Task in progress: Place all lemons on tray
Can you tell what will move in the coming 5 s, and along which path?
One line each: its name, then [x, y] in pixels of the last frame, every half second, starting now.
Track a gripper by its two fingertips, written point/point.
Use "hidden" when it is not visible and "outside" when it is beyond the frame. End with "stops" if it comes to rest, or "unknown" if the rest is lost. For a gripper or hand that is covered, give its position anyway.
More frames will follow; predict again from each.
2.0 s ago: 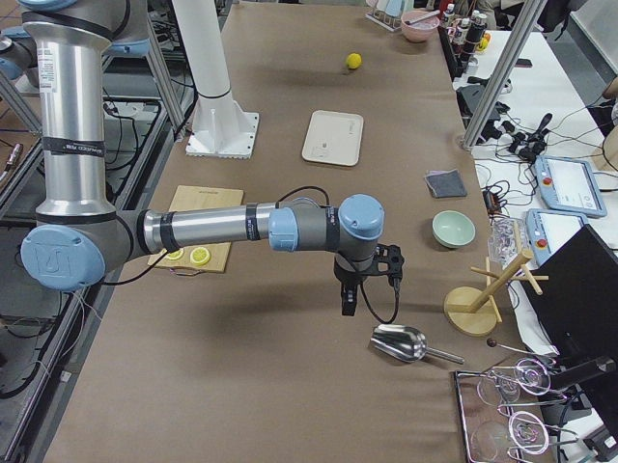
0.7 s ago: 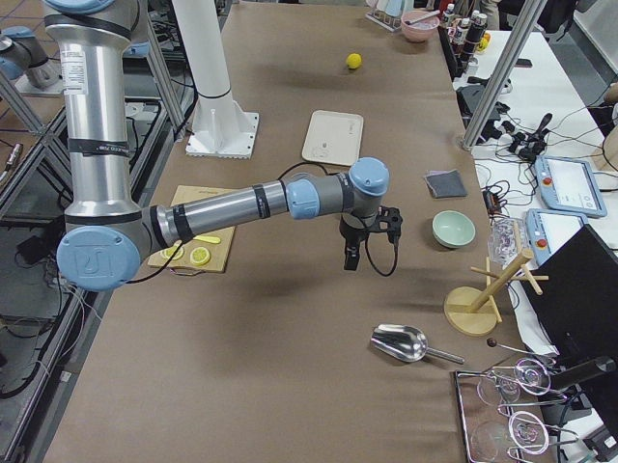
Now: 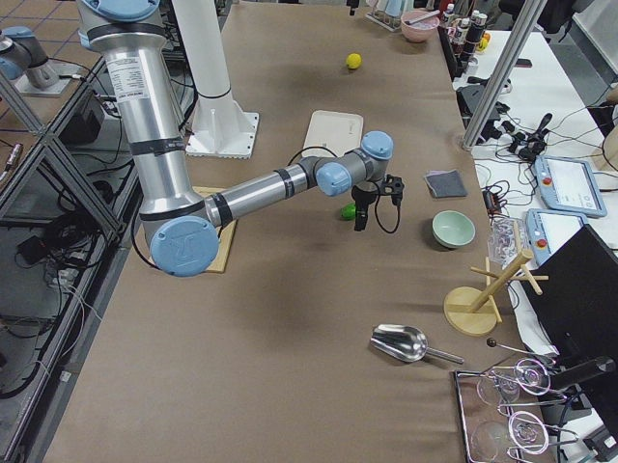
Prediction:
yellow lemon: [353, 61] [353, 61] [353, 61] [353, 61] [353, 61] [353, 61] [353, 61] [352, 60] [352, 58] [357, 59] [349, 74]
green lime: [350, 211] [350, 211] [350, 211] [350, 211] [347, 201] [343, 180] [338, 159] [333, 150] [329, 144] [330, 149] [329, 151]
left gripper: [359, 231]/[360, 219] [359, 225]/[359, 213] [356, 222]/[357, 211] [353, 221]/[355, 210] [349, 209]/[351, 199] [344, 187]/[347, 178] [339, 166]/[343, 158] [334, 157]/[338, 148] [330, 151]/[333, 142] [333, 151]/[331, 143] [335, 165]/[332, 156]
right gripper: [351, 15]/[352, 9] [358, 35]/[355, 26] [362, 46]/[356, 37] [365, 54]/[356, 44] [365, 59]/[355, 50] [362, 62]/[351, 53] [358, 64]/[347, 56] [357, 64]/[347, 56] [357, 63]/[349, 55] [359, 64]/[356, 55] [350, 79]/[349, 70]

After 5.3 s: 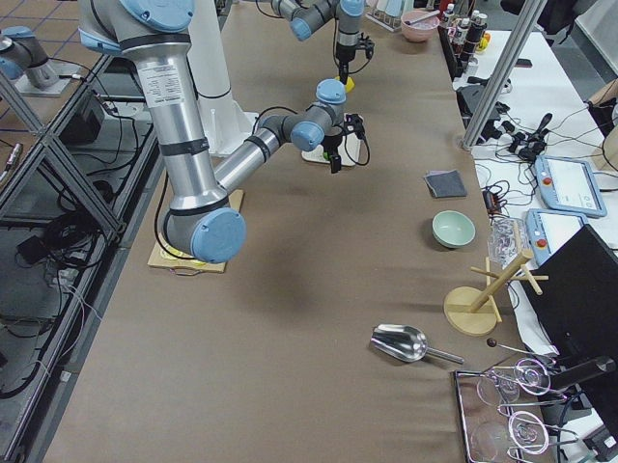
yellow lemon: [344, 84] hidden hidden hidden [334, 130] stops
left gripper: [336, 173]/[332, 164] [334, 193]/[338, 186] [331, 234]/[336, 225] [329, 276]/[332, 265] [326, 313]/[329, 300] [325, 323]/[328, 310] [324, 329]/[327, 315] [322, 330]/[325, 317] [318, 334]/[322, 321] [314, 339]/[318, 325] [310, 344]/[314, 330]
right gripper: [344, 88]/[344, 79] [333, 105]/[334, 96] [333, 114]/[334, 105] [334, 122]/[335, 113] [335, 122]/[337, 113] [341, 86]/[343, 79] [345, 54]/[346, 48] [342, 34]/[343, 28] outside outside outside

